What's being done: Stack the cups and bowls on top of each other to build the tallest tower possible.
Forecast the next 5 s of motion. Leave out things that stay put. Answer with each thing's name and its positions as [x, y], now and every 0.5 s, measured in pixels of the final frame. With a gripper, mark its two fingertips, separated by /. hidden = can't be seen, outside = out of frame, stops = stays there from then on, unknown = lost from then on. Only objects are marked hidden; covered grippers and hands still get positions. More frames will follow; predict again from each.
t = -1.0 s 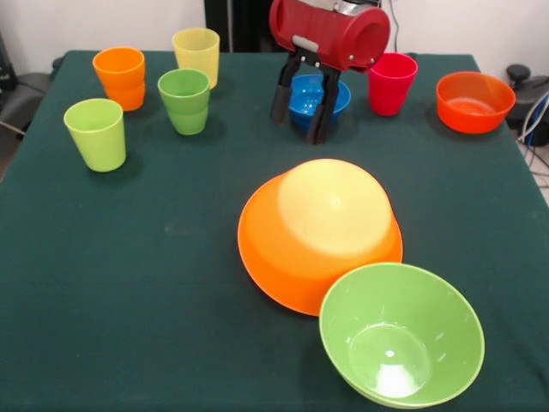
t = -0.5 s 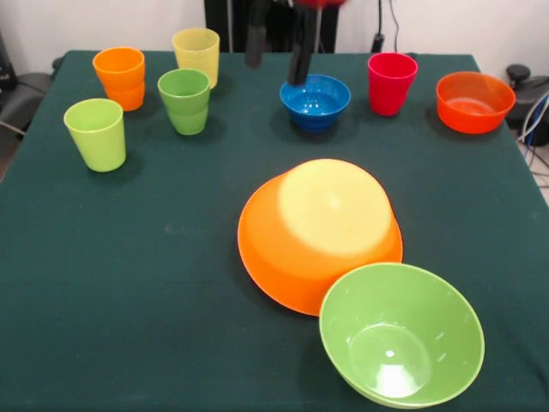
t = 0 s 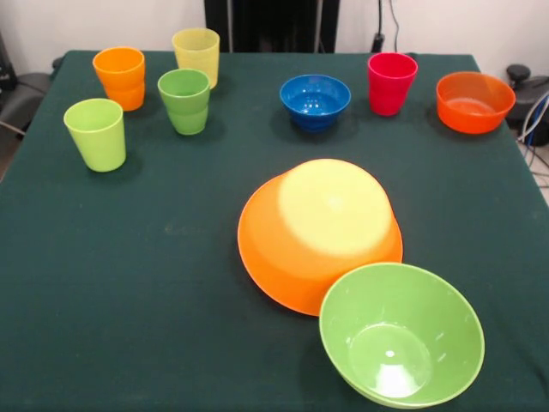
gripper: outside [474, 27]/[429, 22] [501, 74]/[460, 69] [396, 112]/[361, 104] [341, 138]/[310, 128] [322, 140]/[295, 130] [311, 118]/[284, 107] [305, 108]/[278, 96] [310, 99]/[285, 88] [316, 90]/[293, 78] [329, 93]/[308, 82]

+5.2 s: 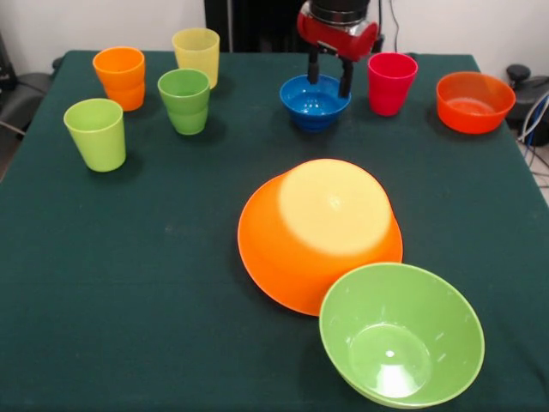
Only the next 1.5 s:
gripper: [341, 96]/[319, 85] [364, 99]/[341, 90] [360, 102]/[337, 92] [349, 112]/[327, 101]

